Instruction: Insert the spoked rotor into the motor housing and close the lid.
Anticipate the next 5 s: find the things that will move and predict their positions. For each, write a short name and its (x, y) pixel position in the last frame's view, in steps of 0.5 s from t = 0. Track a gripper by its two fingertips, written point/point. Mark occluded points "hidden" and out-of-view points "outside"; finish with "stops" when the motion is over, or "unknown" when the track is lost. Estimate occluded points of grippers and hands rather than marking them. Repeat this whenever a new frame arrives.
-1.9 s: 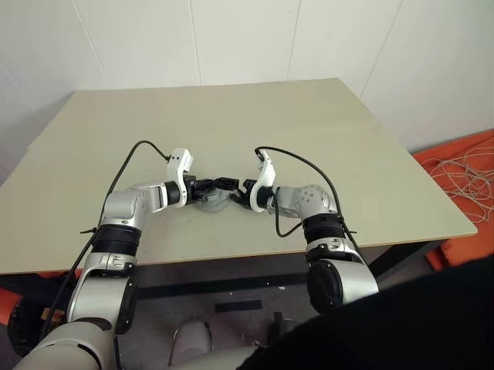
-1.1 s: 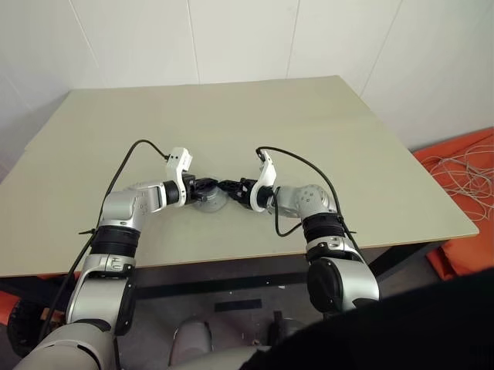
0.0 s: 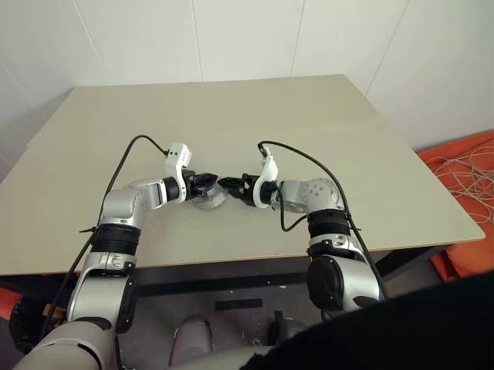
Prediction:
round silver motor housing with lid: (209, 195) (208, 193) (208, 193) (206, 193) (206, 194) (205, 194) (204, 194) (204, 192) (204, 189) (203, 179) (203, 170)
left gripper: (218, 176)/(215, 180) (217, 175)/(215, 180) (216, 175)/(214, 179) (215, 175)/(213, 179) (215, 174)/(212, 179) (214, 174)/(212, 178) (213, 173)/(211, 178) (212, 171)/(210, 176) (208, 168)/(207, 173) (200, 158)/(198, 163) (192, 147)/(189, 152)
right gripper: (218, 181)/(226, 190) (217, 180)/(226, 189) (216, 180)/(225, 189) (214, 181)/(224, 189) (214, 182)/(223, 189) (214, 182)/(223, 189) (214, 182)/(222, 189) (214, 180)/(222, 188) (215, 176)/(222, 185) (215, 168)/(222, 177) (216, 160)/(222, 169)

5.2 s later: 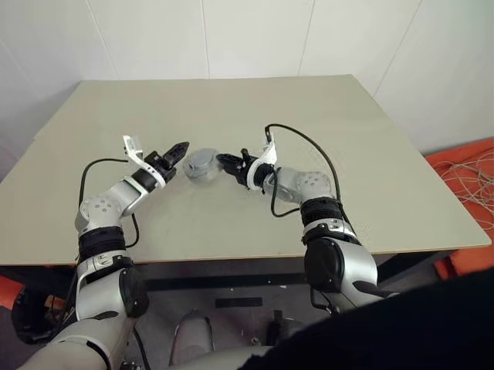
round silver motor housing with lid: (203, 166) (223, 146) (229, 144) (229, 146) (226, 149) (228, 147) (228, 143) (230, 141) (236, 140) (245, 144) (235, 144)
left gripper: (189, 143)/(186, 148) (192, 148)/(189, 153) (197, 144)/(195, 155) (208, 138)/(205, 160) (222, 132)/(220, 160) (226, 136)/(222, 154) (223, 134)/(220, 151) (224, 133)/(222, 150) (230, 133)/(229, 150) (240, 136)/(238, 153) (229, 136)/(227, 152)
right gripper: (216, 156)/(222, 166) (238, 139)/(242, 150) (244, 138)/(248, 148) (243, 139)/(247, 150) (241, 142)/(245, 152) (242, 140)/(246, 151) (243, 135)/(247, 147) (246, 131)/(250, 144) (249, 127)/(255, 143) (250, 124)/(261, 147) (278, 134)/(293, 144)

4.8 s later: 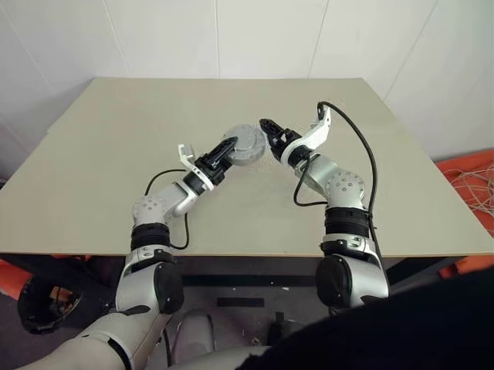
round silver motor housing with lid: (244, 145) (221, 142) (187, 144) (166, 153) (163, 163) (163, 163) (166, 165) (167, 166) (167, 167) (165, 170) (164, 171)
left gripper: (237, 137)/(235, 153) (217, 134)/(214, 150) (186, 136)/(184, 152) (163, 146)/(164, 160) (157, 155)/(160, 168) (158, 148)/(160, 169) (170, 151)/(169, 173) (194, 153)/(189, 169) (226, 153)/(217, 160) (230, 164)/(209, 157) (232, 167)/(210, 158)
right gripper: (260, 121)/(270, 144) (305, 153)/(326, 144) (303, 160)/(323, 151) (303, 157)/(323, 150) (301, 156)/(320, 150) (300, 153)/(320, 146) (300, 152)/(319, 146) (299, 156)/(319, 150) (300, 165)/(320, 158) (301, 176)/(319, 167) (297, 176)/(316, 167)

